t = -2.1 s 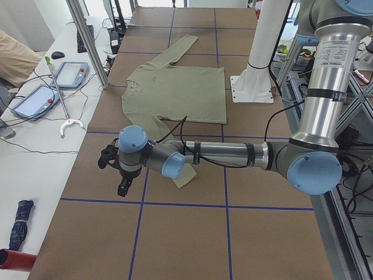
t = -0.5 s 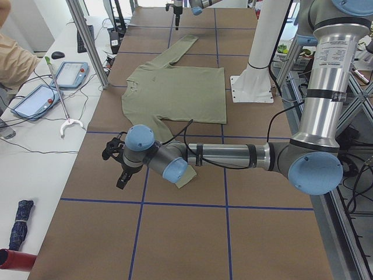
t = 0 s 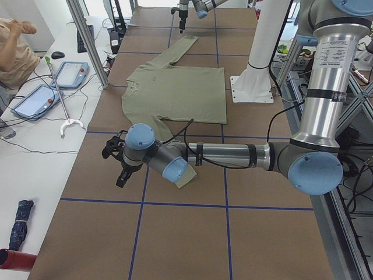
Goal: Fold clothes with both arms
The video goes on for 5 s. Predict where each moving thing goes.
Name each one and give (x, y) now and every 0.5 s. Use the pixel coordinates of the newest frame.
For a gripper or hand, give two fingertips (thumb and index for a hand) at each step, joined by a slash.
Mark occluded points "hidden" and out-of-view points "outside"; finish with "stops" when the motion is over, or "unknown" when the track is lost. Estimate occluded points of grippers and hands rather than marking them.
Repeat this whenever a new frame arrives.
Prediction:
hand on the left: (10, 24)/(11, 20) (19, 36)/(22, 35) (26, 47)/(32, 49) (22, 47)/(27, 50) (19, 48)/(24, 51) outside outside outside outside outside outside
hand on the right: (21, 26)/(18, 22) (29, 37)/(31, 36) (36, 48)/(42, 49) (32, 51)/(38, 54) (29, 53)/(36, 56) outside outside outside outside outside outside
robot's right gripper: (183, 35)/(185, 32) (186, 36)/(188, 33) (188, 36)/(188, 35) (188, 36)/(188, 36) (186, 35)/(186, 35) (172, 42)/(172, 42) (155, 50)/(155, 50) (144, 59)/(144, 59) (141, 71)/(141, 71) (145, 79)/(145, 79) (148, 83)/(148, 83)

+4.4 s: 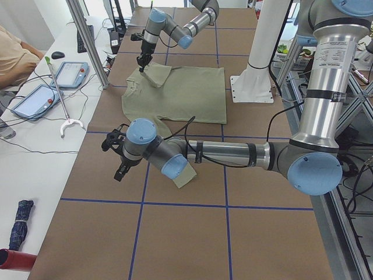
robot's left gripper: (120, 176)/(132, 159) (120, 177)/(132, 160) (121, 177)/(133, 160) (121, 178)/(133, 161) (130, 175)/(139, 158) (147, 178)/(150, 161) (168, 184)/(169, 166) (177, 188)/(178, 171) (178, 190)/(178, 173) (178, 189)/(179, 174) (179, 189)/(179, 178)
robot's right gripper: (144, 76)/(144, 76) (148, 83)/(148, 83) (147, 86)/(147, 86) (142, 89)/(146, 88) (139, 76)/(147, 76) (143, 57)/(150, 58) (146, 52)/(154, 52) (148, 50)/(155, 51) stops

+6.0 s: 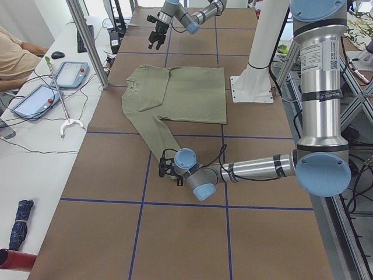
olive green long-sleeved shirt: (171, 102) (171, 100) (172, 98) (173, 96) stops
hand on the right: (46, 50)/(50, 48) (49, 47)/(53, 44) stops
robot's left gripper: (179, 176)/(179, 175) (174, 155)/(174, 154) (160, 114)/(160, 114) (156, 75)/(156, 74) (154, 57)/(154, 57) (152, 53)/(151, 52) (155, 56)/(155, 56) (153, 58)/(152, 55) (157, 59)/(155, 48) (162, 64)/(161, 52) (166, 66)/(165, 55)
robot's right gripper: (150, 50)/(157, 51) (150, 45)/(157, 46) (153, 37)/(159, 37) (154, 31)/(160, 31) (156, 28)/(162, 28) (156, 27)/(161, 26) (156, 26)/(161, 26) (156, 27)/(162, 27) (165, 42)/(171, 42) (186, 55)/(191, 54) (200, 63)/(206, 62)

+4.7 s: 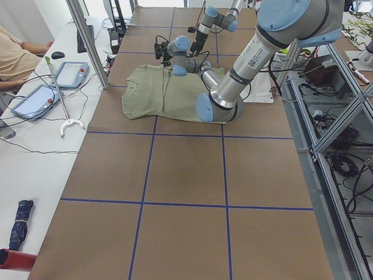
robot's left gripper: (162, 64)/(161, 52) (169, 68)/(167, 57) (171, 73)/(170, 60) (172, 74)/(170, 61) (172, 74)/(170, 61) (172, 74)/(170, 61) (181, 84)/(177, 72) (206, 102)/(201, 91) (222, 117)/(216, 107) (224, 122)/(218, 113) (226, 123)/(221, 116)
robot's right gripper: (190, 57)/(195, 56) (206, 65)/(211, 64) (217, 70)/(222, 68) (220, 71)/(226, 68) (221, 70)/(226, 69) (223, 70)/(223, 70) (223, 66)/(224, 66) stops

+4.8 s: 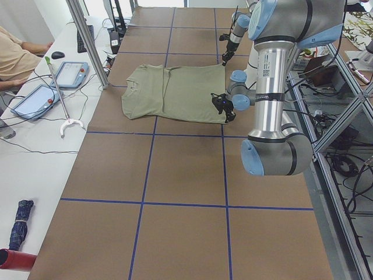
olive green long-sleeved shirt: (175, 93) (175, 93) (175, 92) (176, 92) (179, 89) (179, 88) (174, 90) (168, 90) (162, 90) (159, 90) (158, 90)
robot's left gripper: (226, 123)/(220, 114) (227, 125)/(222, 118) (227, 123)/(225, 121) (230, 112)/(230, 112) (236, 101)/(235, 101) (234, 92)/(234, 92) (217, 89)/(217, 88) (187, 95)/(187, 94) (166, 98)/(166, 97) (153, 101)/(153, 101) (144, 109)/(144, 109)
robot's right gripper: (224, 66)/(224, 66) (224, 66)/(224, 66) (224, 66)/(224, 66) (224, 64)/(224, 64) (227, 59)/(227, 59) (227, 55)/(227, 55) (209, 54)/(209, 54) (187, 53)/(188, 53) (169, 52)/(169, 52) (158, 55)/(158, 55) (150, 59)/(150, 59)

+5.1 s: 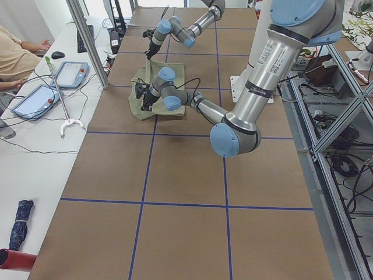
olive green long-sleeved shirt: (158, 90) (158, 91) (158, 91) (158, 91) (158, 91) (158, 91) (158, 91) (158, 91) (158, 90) (172, 85) (190, 79)
robot's left gripper: (143, 110)/(143, 110) (141, 111)/(141, 111) (139, 114)/(139, 113) (138, 116)/(137, 108) (136, 115)/(135, 107) (136, 116)/(135, 108) (136, 116)/(135, 108) (136, 116)/(135, 108) (136, 115)/(135, 107) (144, 105)/(144, 97) (166, 100)/(164, 89)
robot's right gripper: (149, 60)/(150, 60) (149, 61)/(149, 61) (148, 62)/(149, 62) (142, 61)/(150, 58) (157, 60)/(164, 58) (173, 63)/(181, 61) (177, 65)/(184, 63) (181, 66)/(183, 65) (183, 64)/(183, 64) (202, 59)/(202, 59) (229, 59)/(229, 59)

